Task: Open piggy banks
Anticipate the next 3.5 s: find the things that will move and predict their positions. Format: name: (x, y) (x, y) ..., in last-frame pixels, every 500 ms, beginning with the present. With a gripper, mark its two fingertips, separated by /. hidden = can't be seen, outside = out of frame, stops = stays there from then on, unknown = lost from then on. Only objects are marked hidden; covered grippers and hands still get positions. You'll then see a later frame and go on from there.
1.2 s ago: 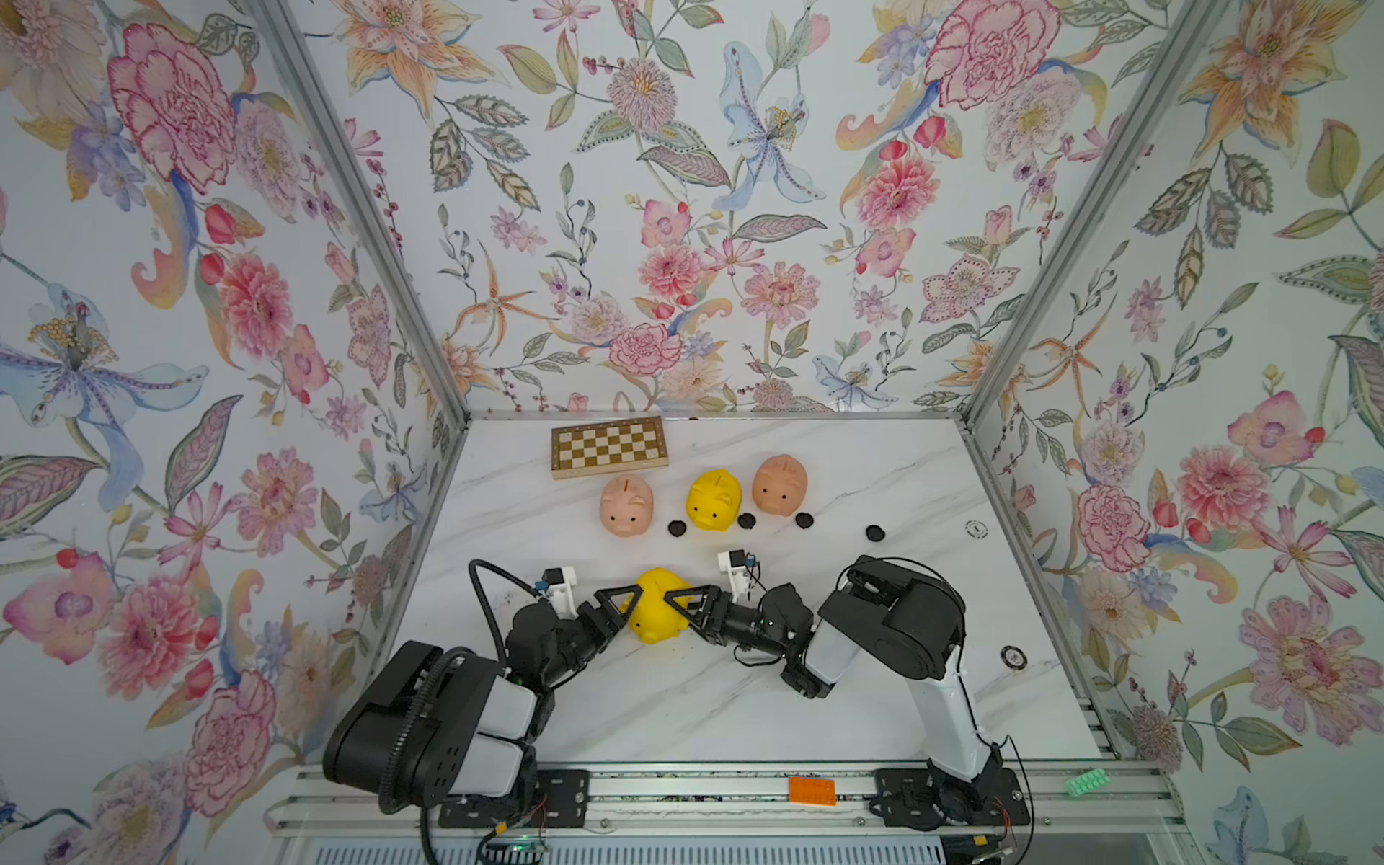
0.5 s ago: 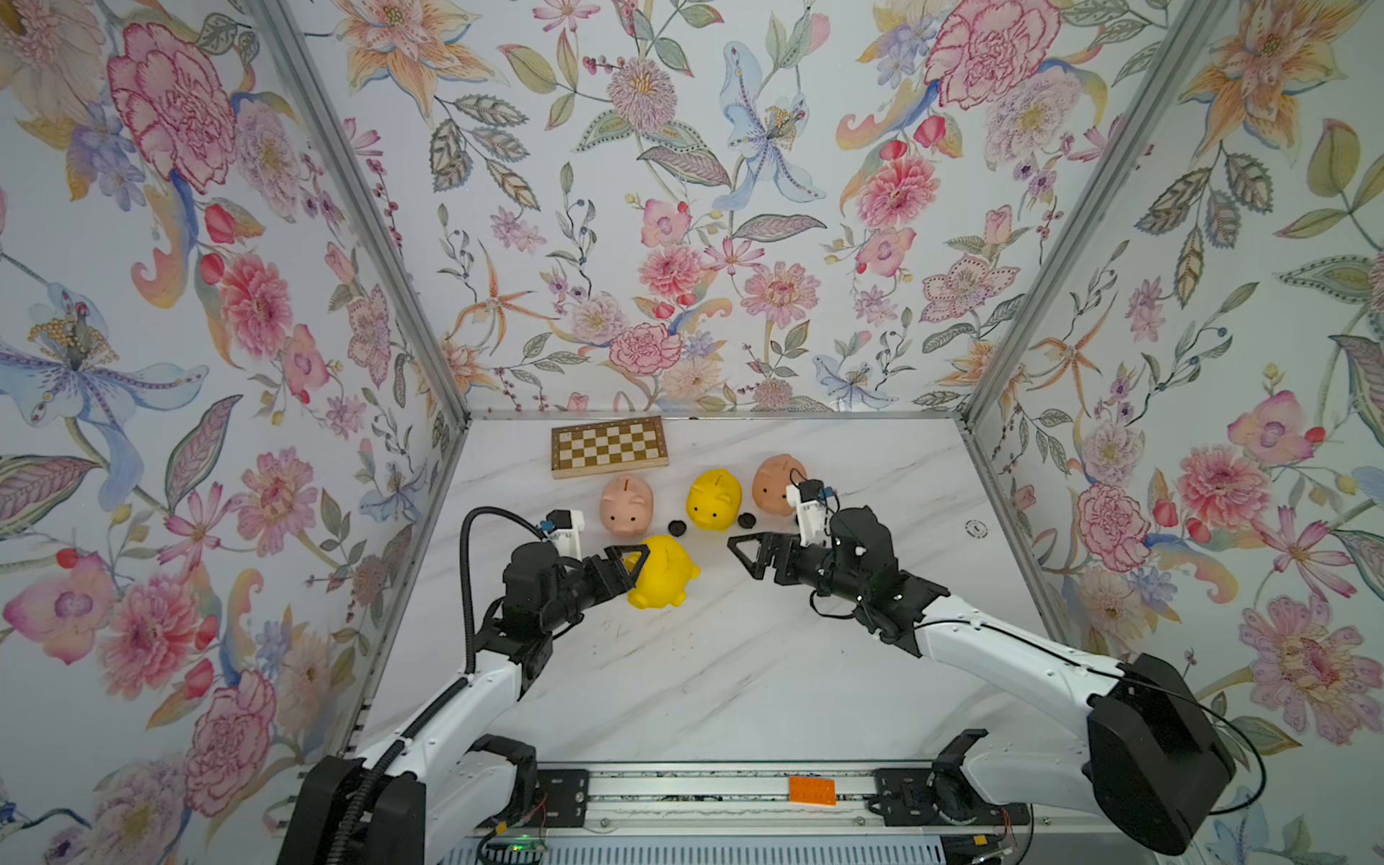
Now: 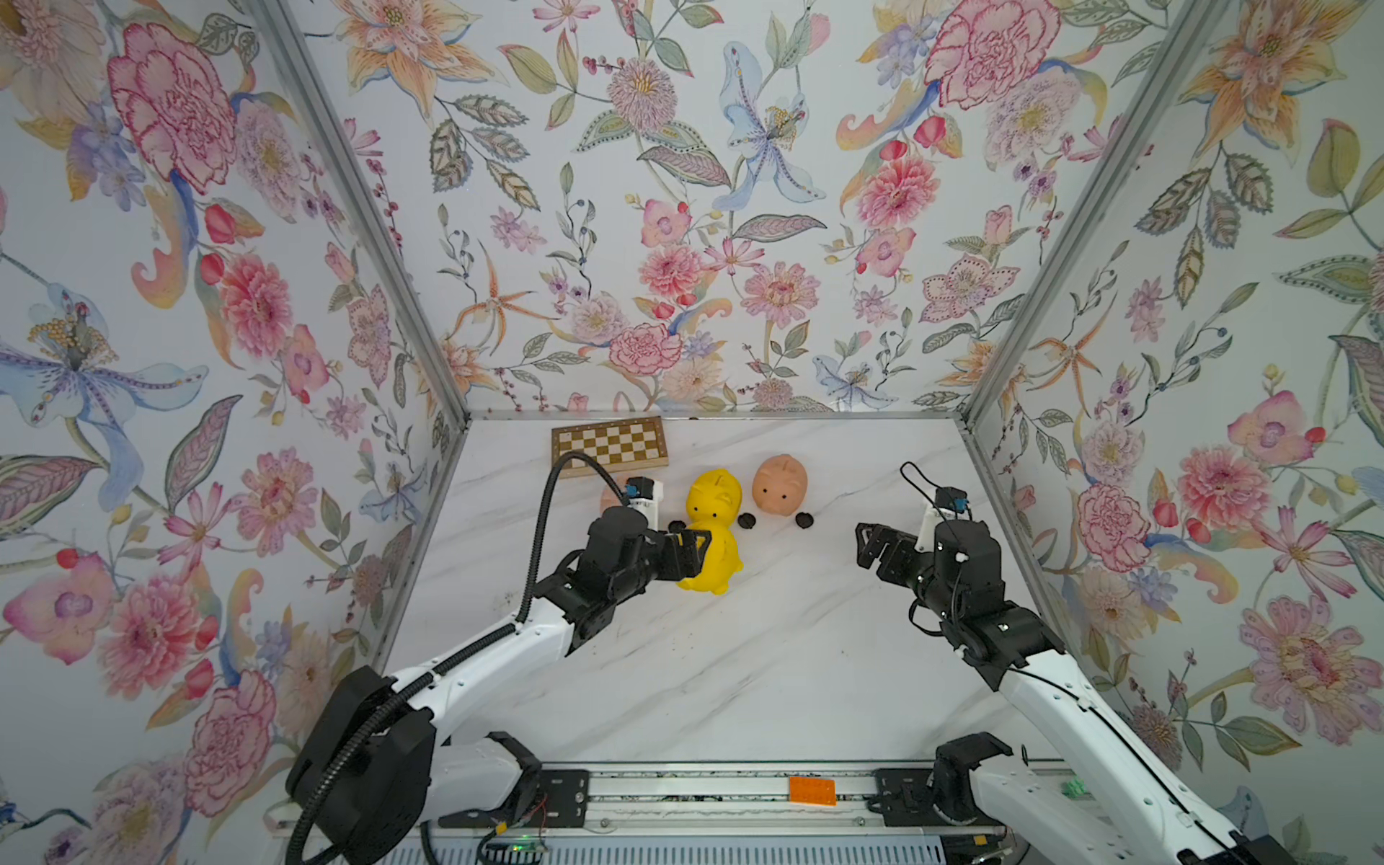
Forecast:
yellow piggy bank: (707, 556) (774, 536) (839, 504) hidden hidden (850, 506) stops
robot's left gripper: (669, 535)/(709, 535) (738, 511)/(783, 519) (824, 469)/(869, 483) (837, 475)/(878, 493) (832, 472)/(881, 492) (805, 449)/(860, 470) (627, 491)/(688, 506) (464, 563)/(526, 543)
robot's right gripper: (858, 528)/(909, 544) (877, 549)/(926, 576) (931, 579)/(975, 627) (937, 584)/(979, 633) (926, 584)/(966, 630) (907, 575)/(949, 612) (877, 540)/(932, 551) (890, 532)/(947, 538)

